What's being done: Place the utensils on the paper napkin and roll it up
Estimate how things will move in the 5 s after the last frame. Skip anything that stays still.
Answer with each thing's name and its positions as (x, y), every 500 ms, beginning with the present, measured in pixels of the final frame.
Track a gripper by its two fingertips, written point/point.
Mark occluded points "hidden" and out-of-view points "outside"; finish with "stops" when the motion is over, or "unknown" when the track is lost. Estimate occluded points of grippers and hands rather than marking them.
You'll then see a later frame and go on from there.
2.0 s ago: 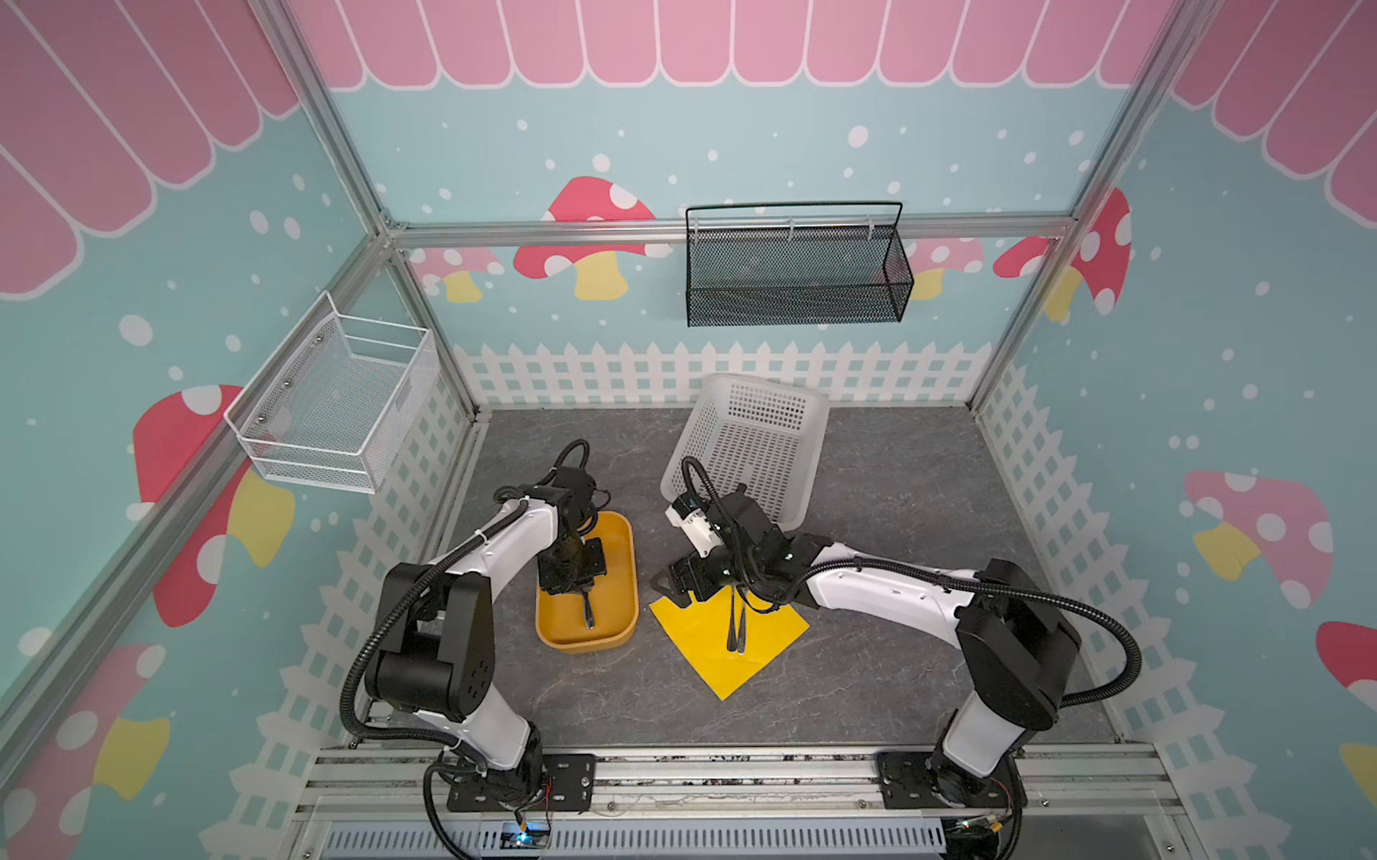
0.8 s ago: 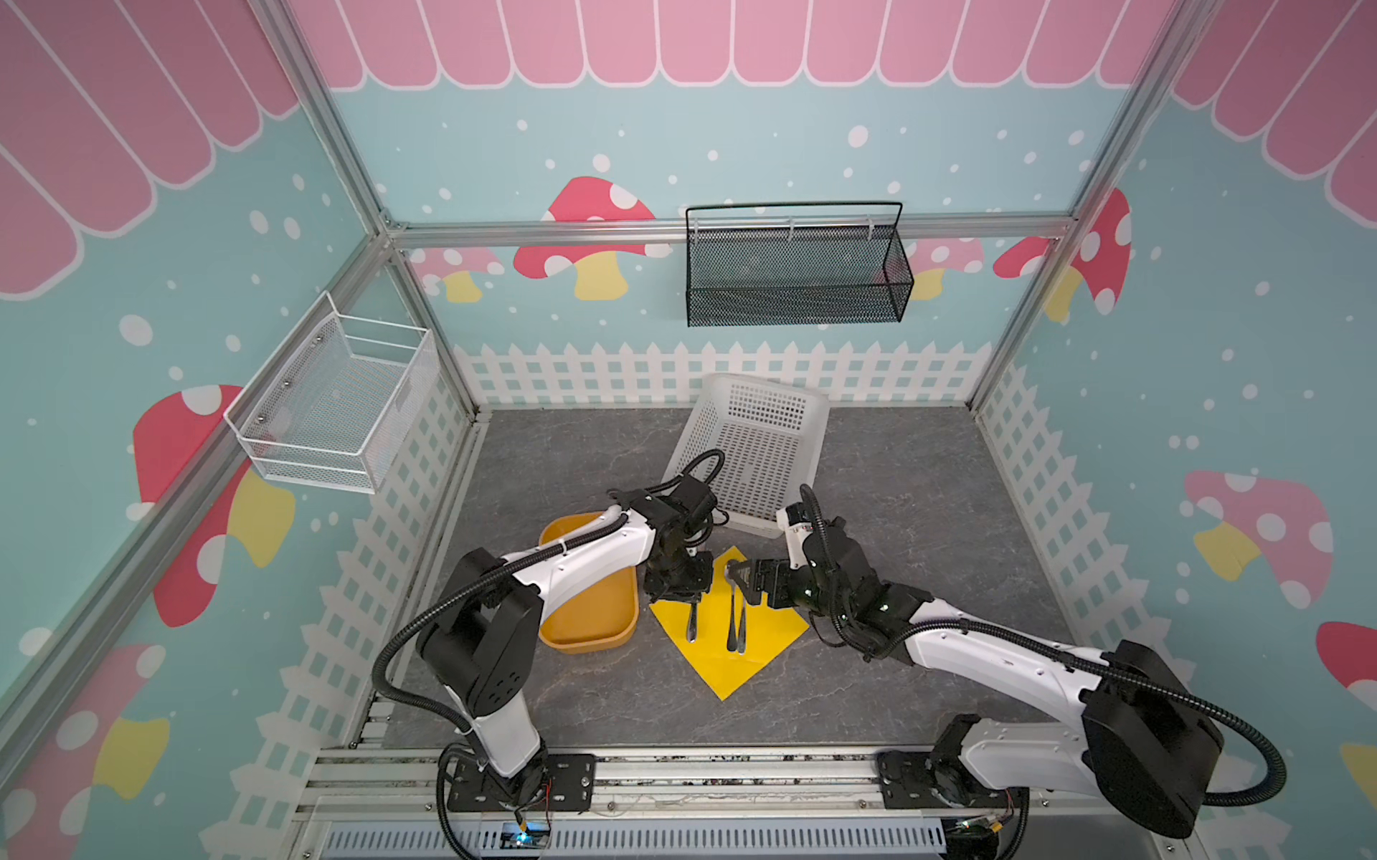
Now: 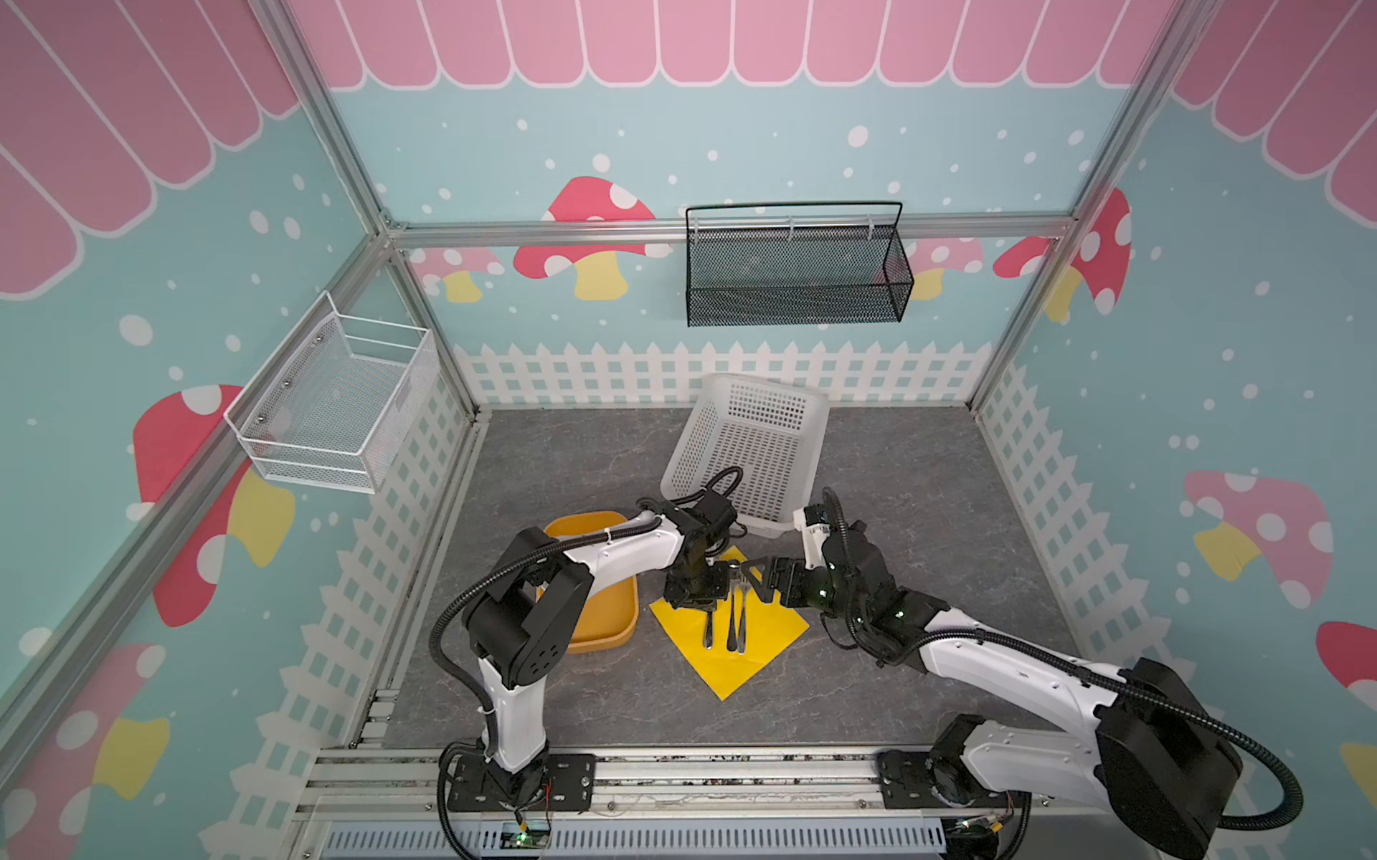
robot's left gripper: (709, 608)/(714, 608) (712, 607)/(719, 607) (714, 608)/(720, 608) (713, 608)/(719, 609) (713, 609)/(719, 610) (713, 609)/(721, 610) (704, 605)/(719, 606) (665, 608)/(681, 607) (639, 601)/(655, 598) (638, 605)/(657, 602) (652, 611)/(668, 608)
robot's right gripper: (743, 565)/(777, 570) (745, 562)/(779, 567) (750, 558)/(784, 562) (754, 558)/(789, 562) (763, 557)/(799, 563) (770, 552)/(805, 560) (777, 548)/(815, 554) (765, 545)/(802, 544) (738, 581)/(763, 586) (733, 583)/(761, 597) (736, 605)/(764, 624)

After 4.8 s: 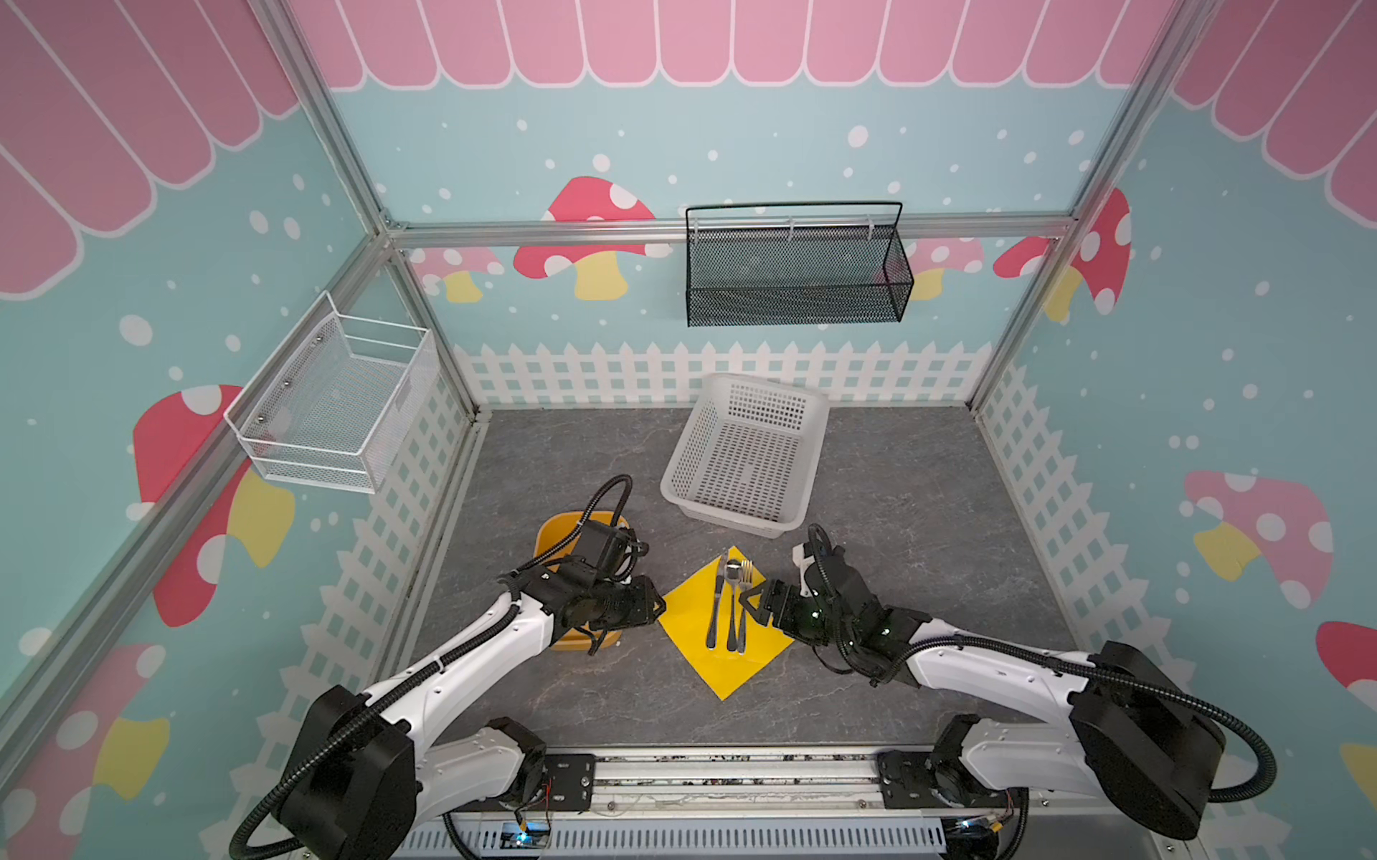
robot's left gripper: (645, 610)/(664, 607) (651, 609)/(667, 605) (657, 630)/(673, 625) (678, 633)/(690, 630) (670, 628)/(683, 623) (689, 655)/(704, 650) (722, 649)/(729, 646) (737, 655)/(740, 654) (739, 672)/(740, 672) stops
robot's right gripper: (740, 597)/(769, 616) (742, 610)/(771, 628) (761, 611)/(790, 620) (755, 630)/(775, 632) (741, 675)/(758, 675) (749, 691)/(763, 691) (749, 690)/(764, 690) (751, 683)/(769, 684) stops

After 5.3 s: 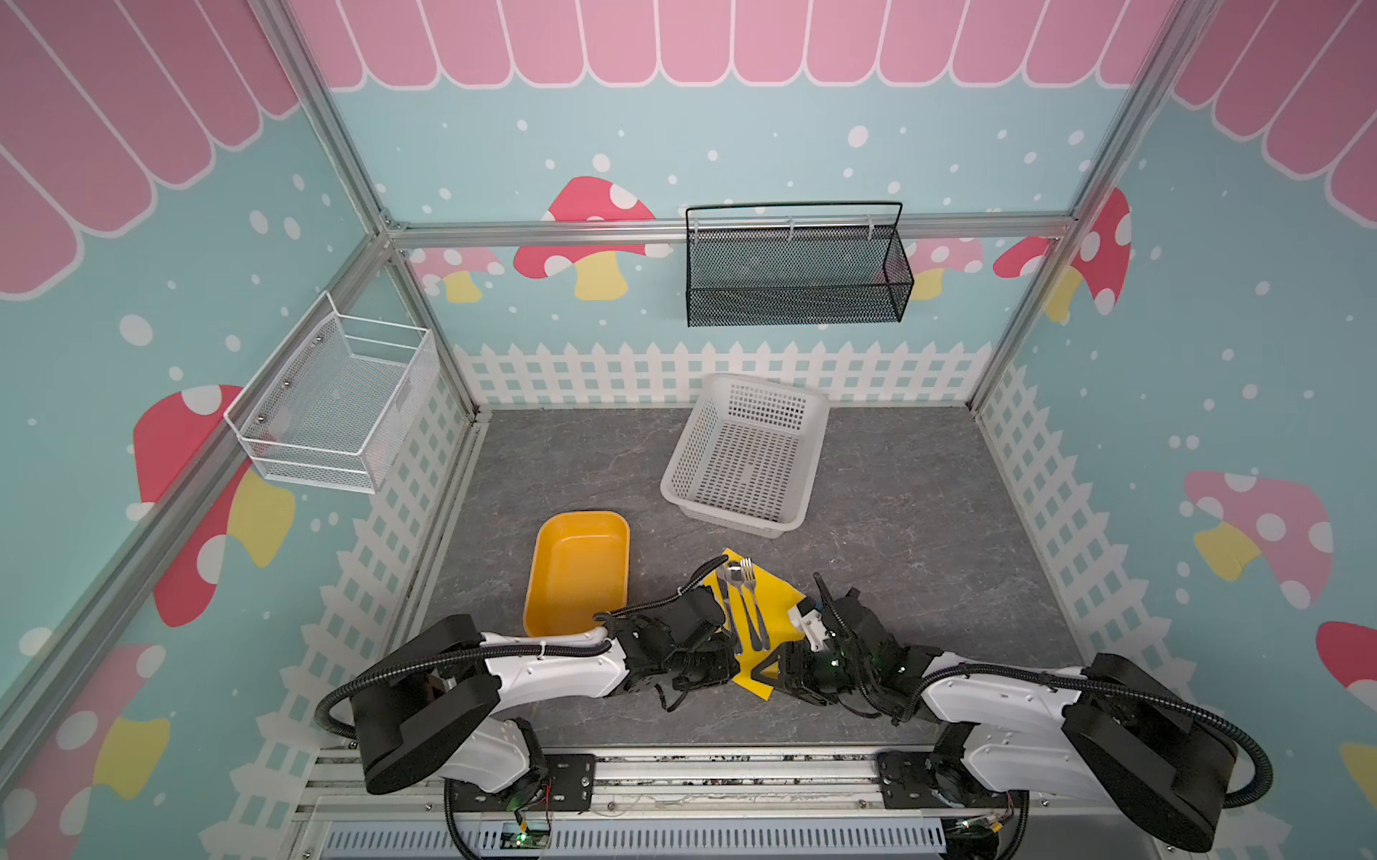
robot's left gripper: (737, 669)/(739, 669) (727, 646)/(731, 645) (727, 655)/(732, 654) (738, 660)/(741, 660) (745, 657)/(748, 656) (733, 662)/(737, 662) (729, 664)/(733, 663) (723, 663)/(727, 662) (722, 664)/(725, 663) (717, 646)/(724, 645) (735, 648)/(742, 647)
robot's right gripper: (751, 674)/(769, 687) (744, 660)/(763, 675) (742, 643)/(760, 659) (744, 634)/(759, 646) (748, 635)/(761, 645) (763, 638)/(772, 642) (777, 643)/(781, 644) (784, 643)/(788, 644) (777, 644)/(781, 645) (772, 651)/(776, 653) (770, 659)/(777, 661)

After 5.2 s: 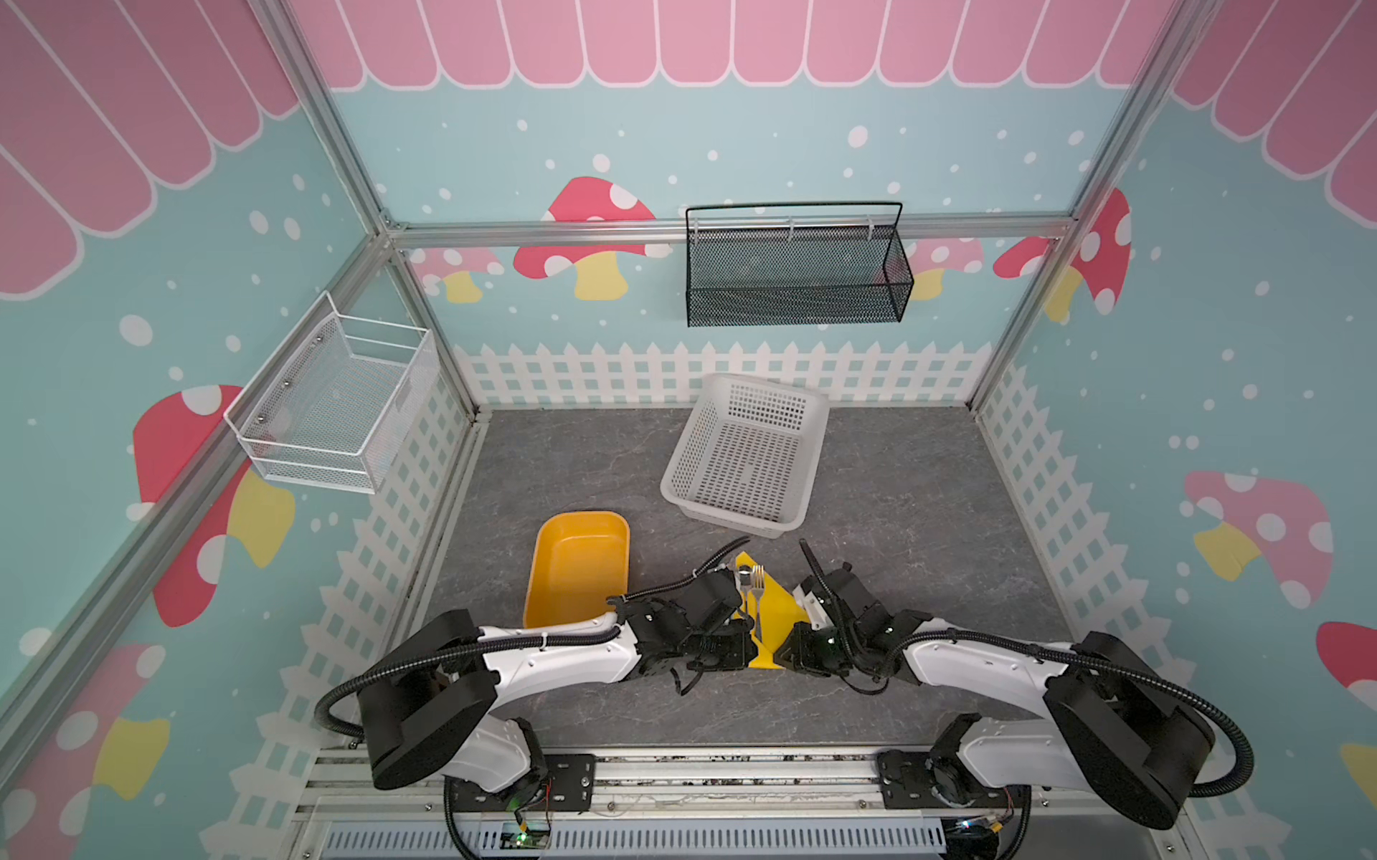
robot's right gripper: (772, 658)/(779, 661) (772, 653)/(782, 657) (801, 627)/(817, 636) (802, 625)/(822, 639) (792, 623)/(809, 640) (782, 641)/(797, 660) (776, 625)/(786, 644) (777, 609)/(787, 624) (773, 626)/(782, 635) stops

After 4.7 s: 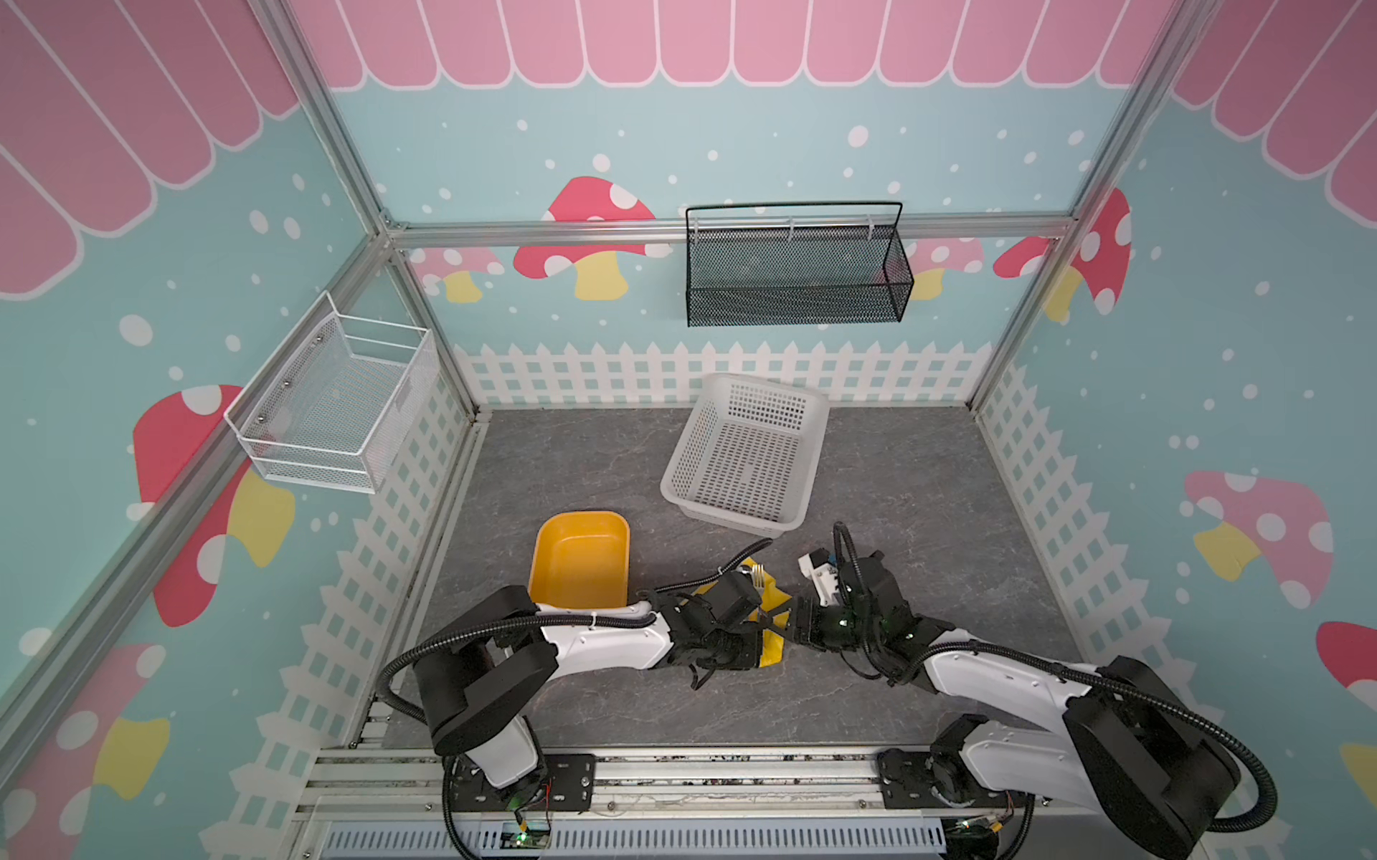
robot's left gripper: (757, 655)/(759, 655) (757, 656)/(757, 656) (758, 657)/(758, 657) (744, 650)/(747, 649) (722, 649)/(725, 649) (719, 629)/(728, 626) (713, 608)/(731, 595) (730, 608)/(736, 604) (726, 612)/(726, 612) (723, 613)/(723, 613) (715, 615)/(716, 615)
robot's right gripper: (761, 619)/(773, 626) (768, 627)/(774, 629) (764, 625)/(766, 627) (760, 624)/(761, 625) (745, 614)/(747, 615) (732, 622)/(740, 623) (729, 627)/(739, 629) (729, 627)/(739, 629) (757, 624)/(768, 626) (766, 627)/(771, 628) (758, 637)/(761, 638)

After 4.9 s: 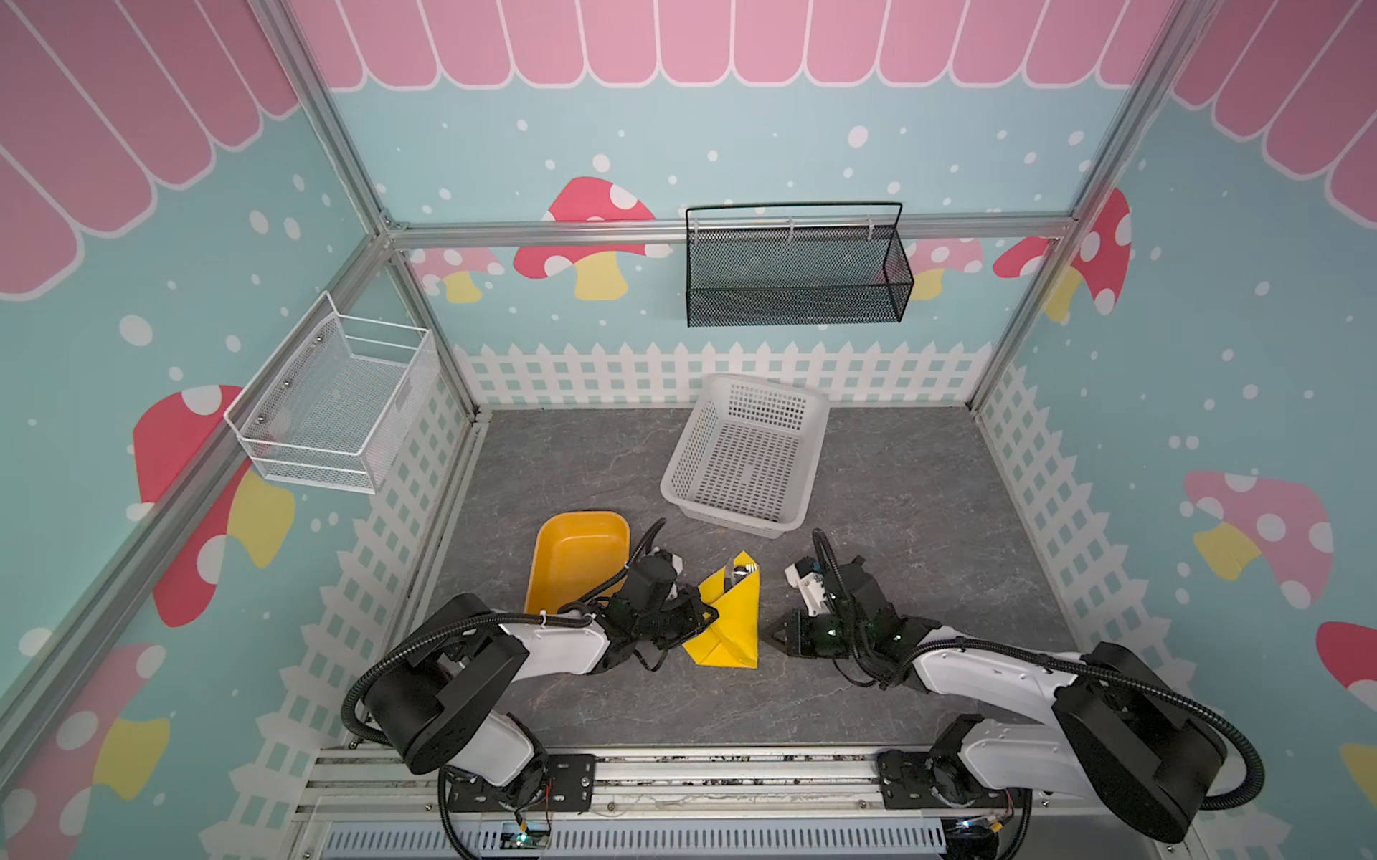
robot's right gripper: (759, 635)/(763, 636) (751, 641)/(754, 642) (737, 655)/(740, 656) (735, 655)/(738, 656) (732, 655)/(733, 656) (732, 665)/(735, 665) (740, 661)/(742, 662) (744, 659)/(747, 660) (747, 666)/(750, 667) (739, 641)/(742, 642) (723, 648)/(725, 648)

